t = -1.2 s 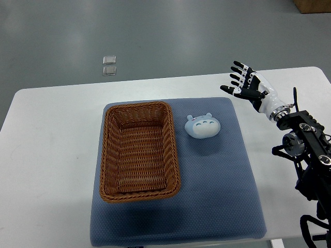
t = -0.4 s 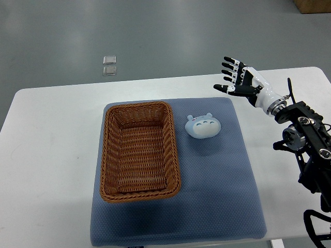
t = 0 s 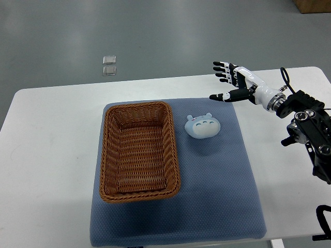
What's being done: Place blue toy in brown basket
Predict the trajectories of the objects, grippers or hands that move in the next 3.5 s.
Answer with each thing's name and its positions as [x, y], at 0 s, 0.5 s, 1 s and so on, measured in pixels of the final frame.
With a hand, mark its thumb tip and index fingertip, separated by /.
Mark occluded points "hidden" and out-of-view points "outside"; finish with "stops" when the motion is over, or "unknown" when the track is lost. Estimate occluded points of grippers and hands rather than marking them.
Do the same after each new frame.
light blue plush toy: [203, 127] [203, 127] [203, 127] [202, 127] [175, 107] [148, 98] [132, 134] [139, 151]
white and black robot hand: [210, 97]/[214, 63] [209, 115]/[198, 79] [210, 138]/[190, 105] [206, 139]/[191, 117] [179, 116]/[167, 93] [154, 105]/[143, 81] [141, 136]/[120, 112] [146, 132]/[120, 98]

